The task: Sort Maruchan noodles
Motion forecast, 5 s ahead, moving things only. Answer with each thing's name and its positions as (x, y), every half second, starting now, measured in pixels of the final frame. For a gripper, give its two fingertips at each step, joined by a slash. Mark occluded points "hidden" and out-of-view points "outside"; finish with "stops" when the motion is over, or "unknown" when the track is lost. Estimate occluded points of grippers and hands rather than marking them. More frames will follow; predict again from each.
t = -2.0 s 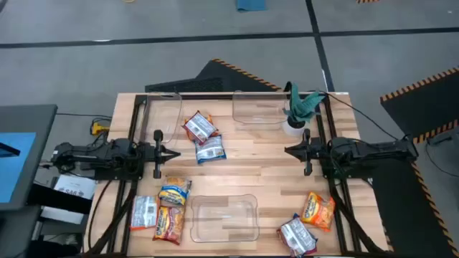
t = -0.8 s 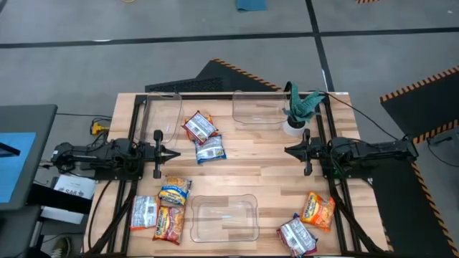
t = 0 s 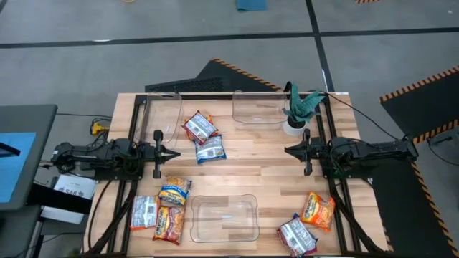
orange noodle packet: (318, 211) (318, 211) (318, 211) (318, 211) (318, 211) (318, 211) (318, 211) (318, 211) (318, 211) (317, 211) (306, 198)
robot's right gripper: (285, 151)/(285, 149) (285, 151)/(285, 149) (285, 151)/(285, 149) (285, 151)/(285, 149) (285, 151)/(285, 149) (285, 151)/(285, 149) (298, 139)/(297, 138) (292, 171)/(292, 165) (316, 205)/(321, 199) (312, 205)/(318, 199) (314, 200)/(314, 200)

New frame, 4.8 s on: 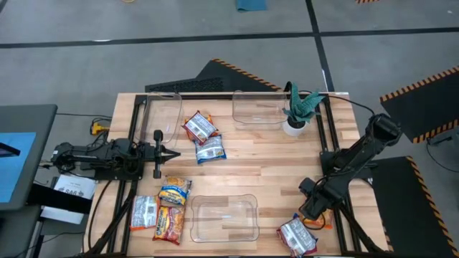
orange noodle packet: (317, 211) (288, 179) (263, 135) (267, 113) stops
robot's left gripper: (180, 155)/(180, 155) (180, 155)/(180, 155) (180, 155)/(180, 155) (180, 155)/(180, 155) (180, 155)/(180, 155) (180, 155)/(180, 155) (180, 155)/(180, 155) (180, 155)/(180, 155) (175, 143)/(175, 144) (197, 138)/(198, 148) (201, 135)/(200, 145)
robot's right gripper: (313, 203)/(317, 199) (299, 193)/(299, 193) (264, 127)/(264, 127) (264, 100)/(264, 100) (266, 108)/(268, 105) (263, 123)/(267, 116) (265, 140)/(263, 132) (266, 141)/(264, 134) (270, 148)/(269, 138) stops

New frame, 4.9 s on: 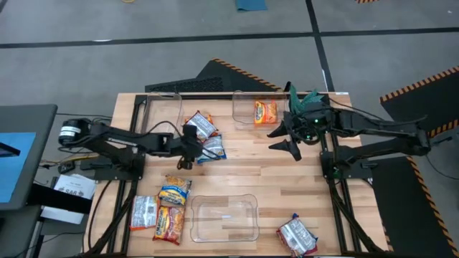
red noodle packet: (200, 127) (200, 124) (199, 126) (198, 136) (196, 139) (195, 139) (195, 139) (196, 140) (197, 141) (197, 140) (197, 131)
robot's left gripper: (201, 139)/(200, 149) (200, 129)/(198, 139) (201, 131)/(201, 131) (186, 109)/(186, 109) (185, 118)/(185, 119) (210, 138)/(210, 149) (205, 136)/(205, 148) (203, 133)/(203, 145) (204, 135)/(204, 146) (206, 136)/(205, 142) (207, 136)/(207, 136)

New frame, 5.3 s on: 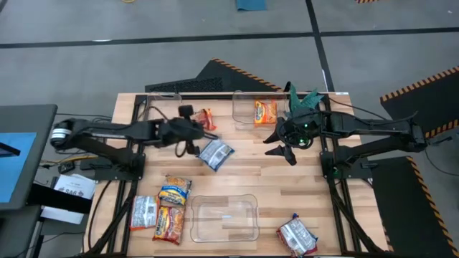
red noodle packet: (199, 120) (175, 101) (165, 102) (165, 106) (170, 110) stops
robot's left gripper: (205, 124)/(205, 124) (181, 100)/(181, 100) (168, 103)/(168, 103) (172, 99)/(172, 99) (165, 92)/(173, 99) (181, 105)/(186, 113) (191, 126)/(193, 136) (183, 188)/(179, 199) (172, 203)/(170, 214) (167, 209)/(164, 221) (168, 203)/(164, 213)

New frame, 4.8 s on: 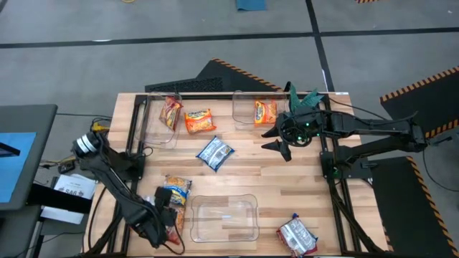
red noodle packet: (169, 224) (166, 229) (169, 220) (171, 192) (173, 150) (173, 117) (169, 120) (165, 123) (164, 126) stops
robot's left gripper: (167, 205)/(164, 216) (167, 205)/(163, 215) (166, 206)/(166, 206) (157, 197)/(157, 197) (169, 149)/(169, 149) (155, 107)/(155, 107) (158, 113)/(158, 114) (152, 107)/(155, 112) (182, 110)/(185, 118) (189, 125)/(190, 134) (190, 126)/(190, 135)
robot's right gripper: (261, 147)/(262, 137) (262, 148)/(262, 138) (262, 148)/(262, 138) (261, 147)/(261, 137) (261, 147)/(261, 137) (262, 147)/(261, 137) (262, 147)/(261, 137) (261, 147)/(261, 137) (266, 150)/(267, 141) (296, 193)/(300, 186) (296, 215)/(305, 213)

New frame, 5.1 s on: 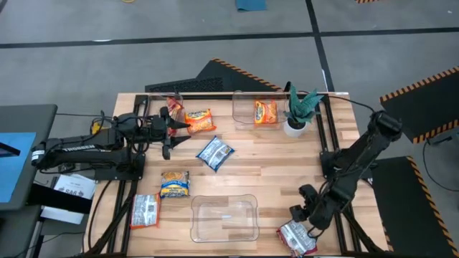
red noodle packet: (297, 237) (297, 238) (296, 233) (295, 226) (289, 211) (255, 166) (209, 131) (178, 119) (164, 116) (163, 121) (162, 126)
robot's left gripper: (190, 126)/(190, 135) (190, 126)/(190, 136) (190, 126)/(190, 136) (190, 126)/(190, 136) (190, 125)/(190, 135) (183, 117)/(185, 128) (162, 111)/(165, 123) stops
robot's right gripper: (295, 217)/(304, 215) (286, 219)/(295, 218) (285, 226)/(294, 224) (292, 224)/(292, 224) (280, 198)/(280, 198) (254, 150)/(254, 150) (207, 119)/(207, 119) (172, 107)/(172, 106) (161, 103)/(161, 103) (161, 107)/(161, 107) (162, 111)/(163, 110)

